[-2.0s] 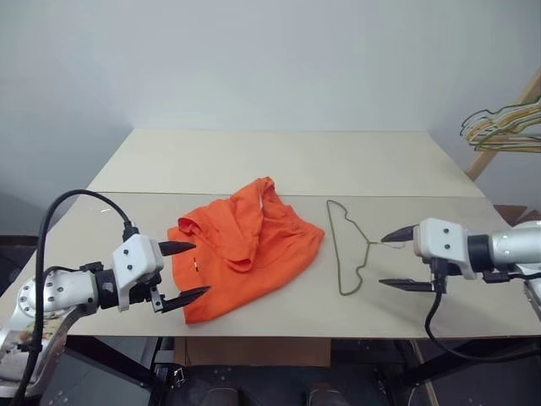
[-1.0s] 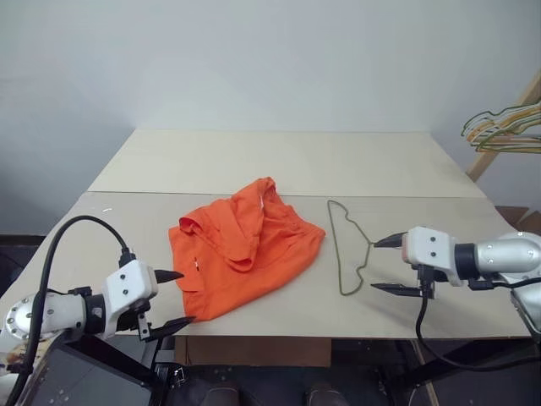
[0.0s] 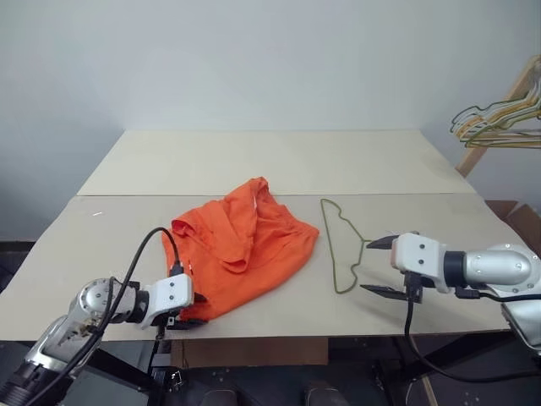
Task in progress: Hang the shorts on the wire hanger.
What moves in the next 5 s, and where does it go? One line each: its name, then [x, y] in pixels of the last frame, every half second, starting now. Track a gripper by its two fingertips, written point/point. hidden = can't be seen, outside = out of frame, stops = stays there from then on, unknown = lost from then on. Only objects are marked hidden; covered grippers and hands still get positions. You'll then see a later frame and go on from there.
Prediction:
orange shorts: [236, 250] [232, 247] [228, 245] [228, 245] [236, 253] [238, 249] [227, 101] [233, 225] [233, 245] [234, 262] [232, 270]
green wire hanger: [347, 244] [342, 243] [341, 243] [341, 243] [346, 244] [342, 244] [338, 240] [336, 242] [339, 243] stops
left gripper: [207, 300]/[208, 321] [197, 305]/[197, 312] [186, 303]/[186, 306] [186, 303]/[186, 306] [180, 303]/[180, 306] [194, 249]/[194, 252] [123, 62]/[124, 65] [174, 281]/[174, 283] [171, 291]/[169, 313] [168, 283]/[166, 328] [223, 251]/[225, 303]
right gripper: [365, 246]/[359, 285] [338, 230]/[333, 266] [303, 217]/[306, 246] [299, 240]/[301, 244] [314, 265]/[314, 268] [307, 228]/[307, 232] [334, 72]/[332, 75] [300, 248]/[301, 252] [313, 249]/[312, 264] [328, 238]/[327, 269] [332, 211]/[320, 238]

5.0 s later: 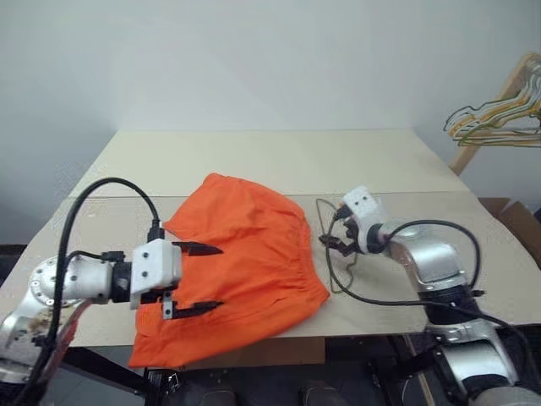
orange shorts: [232, 270] [222, 273] stops
green wire hanger: [342, 244] [333, 241] [328, 239] [341, 205] [287, 141] [278, 145] [276, 158] [248, 138] [227, 131] [234, 134] [242, 132]
left gripper: [223, 251]/[225, 303] [232, 241]/[238, 290] [236, 244]/[241, 293] [232, 199]/[256, 230] [265, 134]/[268, 137] [265, 135]/[267, 137] [265, 145]/[267, 148] [225, 129]/[227, 132] [185, 120]/[188, 124] [194, 125]/[196, 129] [203, 143]/[206, 151]
right gripper: [332, 211]/[320, 238] [324, 240]/[313, 250] [330, 249]/[328, 251] [336, 219]/[333, 222] [291, 184]/[288, 186] [285, 186]/[281, 190] [285, 193]/[276, 201] [309, 210]/[296, 240] [290, 231]/[292, 254] [277, 228]/[279, 244] [279, 233]/[279, 236]

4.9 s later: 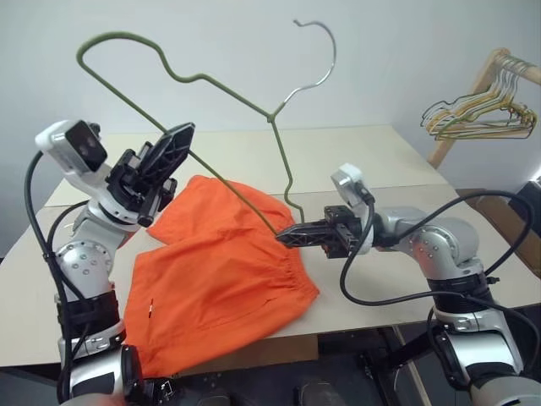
orange shorts: [221, 276] [221, 275] [225, 271] [225, 271] [226, 271] [227, 271] [224, 271] [225, 270] [226, 268] [230, 263] [233, 259]
green wire hanger: [233, 133] [275, 127] [350, 236] [377, 269] [369, 265] [362, 263] [345, 260] [332, 249] [321, 240] [319, 228] [316, 217]
left gripper: [193, 123]/[194, 126] [244, 224]/[254, 253] [234, 254]/[236, 295] [236, 257]/[236, 299] [235, 259]/[236, 300] [234, 260]/[236, 301] [237, 263]/[238, 304] [238, 268]/[241, 308] [239, 269]/[241, 309] [240, 265]/[244, 304] [242, 261]/[247, 299]
right gripper: [276, 235]/[276, 239] [295, 223]/[295, 227] [372, 299]/[372, 303] [402, 328]/[402, 332] [394, 325]/[394, 328] [389, 323]/[389, 327] [374, 317]/[374, 320] [361, 300]/[361, 303] [348, 288]/[348, 291] [339, 275]/[339, 278] [330, 262]/[330, 266]

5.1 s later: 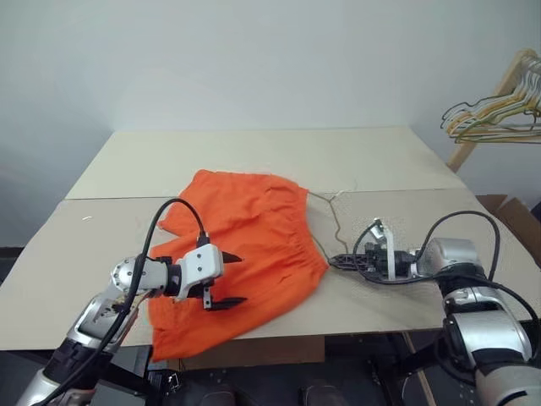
orange shorts: [233, 258] [232, 261] [229, 265] [226, 269] [225, 271] [221, 270] [212, 273] [208, 274] [211, 275] [236, 275] [254, 271]
green wire hanger: [315, 215] [297, 210] [274, 208] [265, 215] [260, 218] [252, 213] [245, 208] [245, 206] [238, 209] [242, 217] [256, 216]
left gripper: [243, 260]/[248, 299] [233, 222]/[237, 261] [223, 174]/[224, 212] [231, 184]/[227, 213] [231, 208]/[231, 216] [222, 209]/[222, 212] [214, 205]/[214, 208] [215, 203]/[215, 206] [205, 206]/[205, 209] [209, 214]/[209, 217] [220, 212]/[220, 216]
right gripper: [328, 260]/[328, 263] [324, 253]/[324, 256] [317, 246]/[317, 249] [313, 246]/[313, 249] [311, 245]/[311, 248] [324, 232]/[317, 246] [324, 239]/[316, 253] [291, 266]/[290, 269] [305, 261]/[305, 265] [331, 247]/[331, 250] [322, 214]/[322, 218]

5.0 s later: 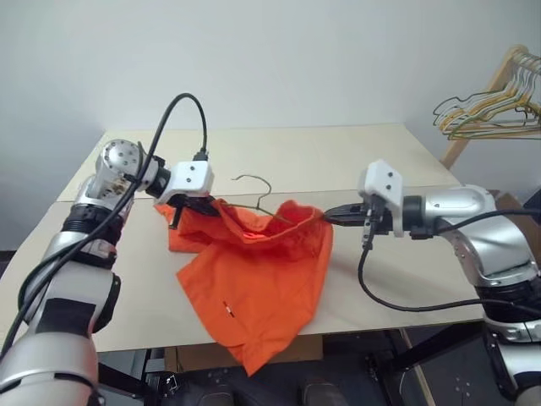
orange shorts: [254, 271] [259, 270] [262, 271] [264, 272] [264, 275] [272, 272] [292, 264] [313, 255] [366, 247] [438, 235] [480, 233]
green wire hanger: [256, 216] [265, 215] [271, 216] [273, 219] [272, 224] [283, 220] [312, 200] [340, 181] [419, 174] hidden hidden
left gripper: [220, 212]/[220, 216] [229, 212]/[229, 216] [235, 212]/[235, 216] [237, 215]/[237, 218] [235, 222]/[235, 225] [231, 214]/[233, 222] [224, 187]/[230, 209] [217, 161]/[227, 196] [238, 146]/[251, 185] [255, 138]/[271, 177] [256, 142]/[275, 180]
right gripper: [322, 214]/[322, 218] [319, 215]/[316, 225] [317, 215]/[311, 233] [313, 217]/[307, 238] [311, 227]/[306, 243] [318, 233]/[314, 241] [344, 222]/[341, 228] [369, 211]/[369, 216] [429, 212]/[428, 216] [502, 172]/[500, 175] outside

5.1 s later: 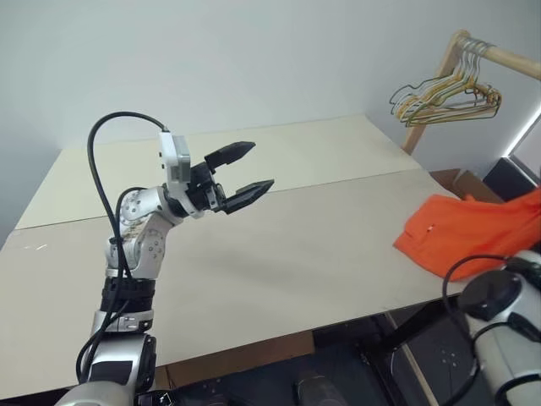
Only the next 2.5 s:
left gripper: [255, 144]/[275, 181] [261, 150]/[278, 188] [262, 151]/[278, 189] [260, 155]/[276, 193] [250, 157]/[267, 193] [216, 167]/[237, 199]

